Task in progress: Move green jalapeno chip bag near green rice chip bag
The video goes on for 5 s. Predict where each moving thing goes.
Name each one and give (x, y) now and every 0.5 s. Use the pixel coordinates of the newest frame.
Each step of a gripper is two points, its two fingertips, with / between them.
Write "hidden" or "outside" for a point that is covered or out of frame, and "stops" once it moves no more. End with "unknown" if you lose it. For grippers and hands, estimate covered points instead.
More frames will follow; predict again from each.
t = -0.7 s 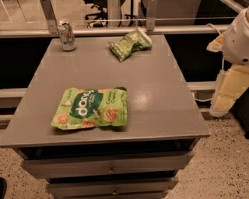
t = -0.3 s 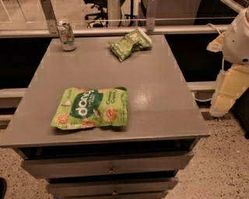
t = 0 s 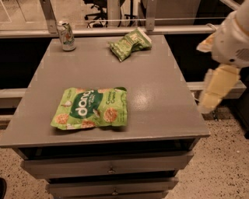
robot gripper with yellow fingers: (203, 110)/(198, 48) (177, 100)/(177, 44) (160, 89)/(164, 35) (152, 81)/(160, 27) (151, 80)/(161, 26) (135, 73)/(151, 27) (121, 68)/(139, 30) (112, 62)/(132, 31) (110, 59)/(131, 32) (112, 56)/(130, 35) (115, 54)/(125, 42)

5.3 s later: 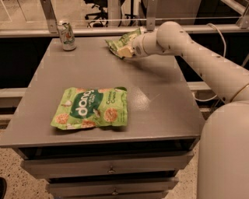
green jalapeno chip bag: (125, 43) (124, 39) (124, 39) (128, 45) (137, 56) (142, 65) (142, 75) (139, 78) (137, 81) (138, 82) (140, 83)
robot gripper with yellow fingers: (118, 52)/(122, 47) (118, 45)/(122, 41) (120, 45)/(125, 39) (126, 52)/(132, 43) (137, 64)/(142, 53) (144, 73)/(147, 62) (148, 84)/(150, 72) (146, 89)/(146, 77) (144, 92)/(143, 80) (150, 99)/(138, 75) (161, 106)/(139, 65)

